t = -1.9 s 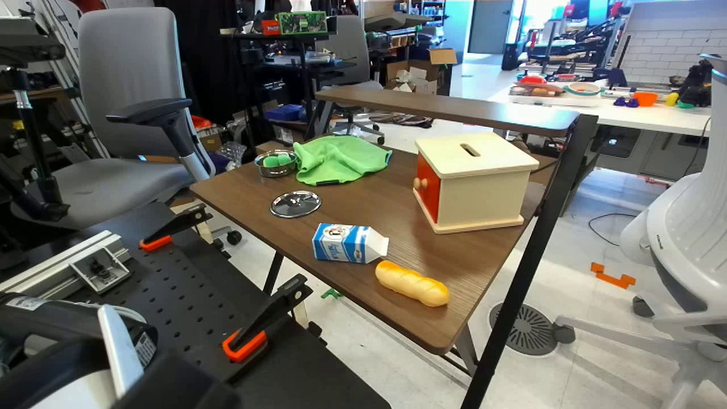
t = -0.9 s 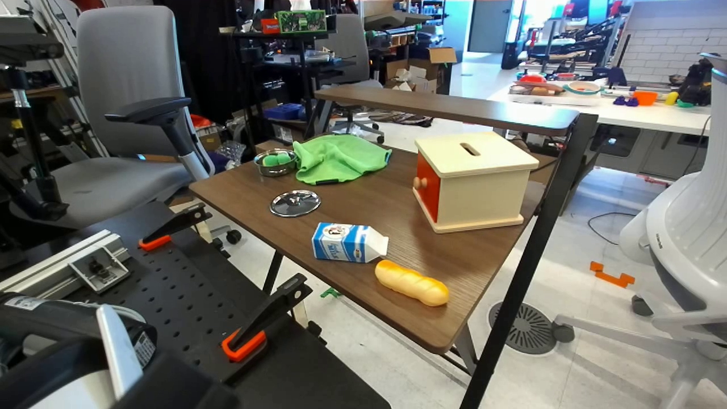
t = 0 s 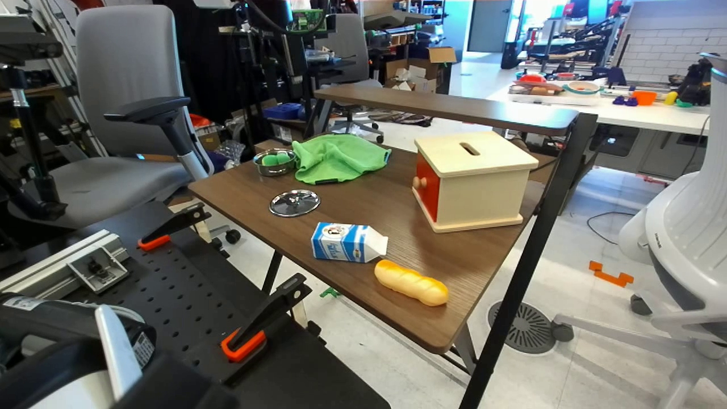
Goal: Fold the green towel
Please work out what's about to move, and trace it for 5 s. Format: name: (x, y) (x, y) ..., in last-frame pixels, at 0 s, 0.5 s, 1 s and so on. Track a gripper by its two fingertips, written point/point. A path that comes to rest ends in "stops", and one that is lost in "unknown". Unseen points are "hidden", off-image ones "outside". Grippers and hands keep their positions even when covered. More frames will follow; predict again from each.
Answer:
green towel: (340, 159) (340, 159) (340, 159) (340, 159) (340, 159) (340, 159) (343, 161) (347, 166) (353, 175) (356, 181) (356, 182)
gripper: (297, 97)/(275, 89) (309, 115)/(288, 108) (313, 124)/(294, 118) (321, 143)/(302, 136) (331, 157)/(312, 150) (332, 163)/(313, 156) (334, 167)/(316, 160) (340, 175)/(321, 168) (348, 181)/(328, 176) (347, 188)/(325, 185) (358, 146)/(336, 145)

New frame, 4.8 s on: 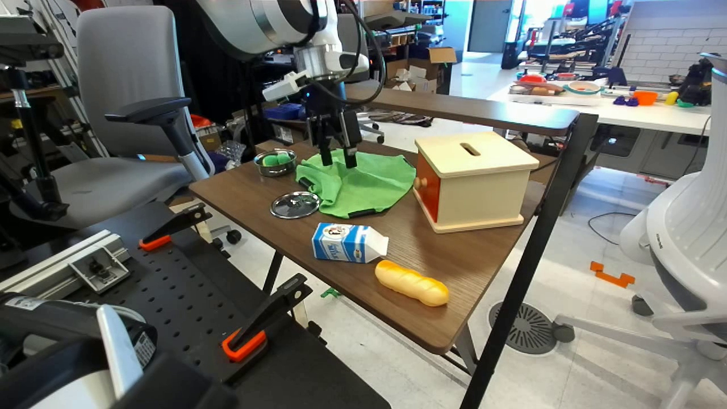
green towel: (356, 182) (356, 182) (356, 182) (356, 182) (356, 182) (356, 182) (356, 182) (355, 180) (353, 176) (351, 171) (352, 158)
gripper: (352, 167)/(329, 165) (359, 136)/(340, 136) (337, 179)/(326, 175) (362, 204)/(350, 192) (373, 218)/(362, 202) (373, 225)/(364, 208) (379, 226)/(370, 210) (378, 221)/(372, 212) (381, 213)/(380, 212) (385, 181)/(384, 180) (372, 130)/(371, 129)

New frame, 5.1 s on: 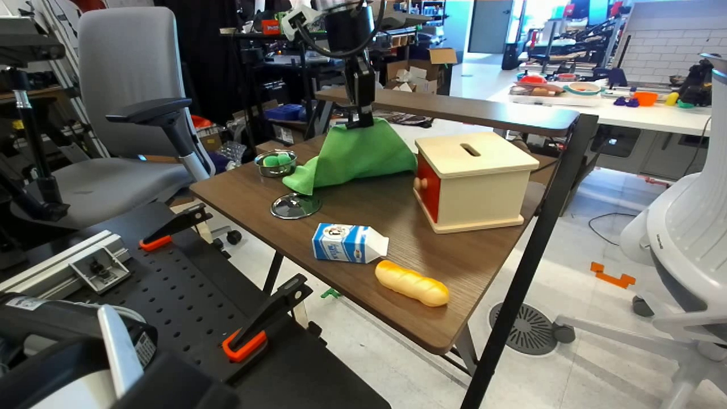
green towel: (352, 156) (347, 149) (341, 157) (341, 165) stops
gripper: (369, 126)/(368, 126) (346, 110)/(345, 109) (329, 126)/(329, 125) (325, 153)/(324, 152) (320, 172)/(319, 170) (327, 163)/(322, 154) (336, 135)/(328, 125) (322, 136)/(313, 127) (323, 155)/(314, 145) (322, 160)/(315, 154) (325, 155)/(323, 154)

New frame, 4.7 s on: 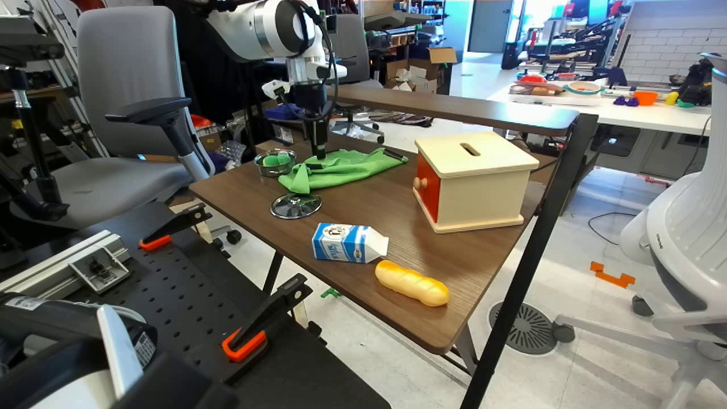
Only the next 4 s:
green towel: (341, 168) (342, 168) (346, 164) (351, 159) (352, 155) (347, 168) (344, 176) (342, 183) (340, 189)
gripper: (322, 158)/(317, 154) (328, 152)/(328, 152) (337, 142)/(337, 142) (339, 133)/(338, 133) (339, 123)/(338, 123) (320, 146)/(320, 146) (304, 181)/(304, 181) (302, 188)/(297, 188) (314, 143)/(301, 146)

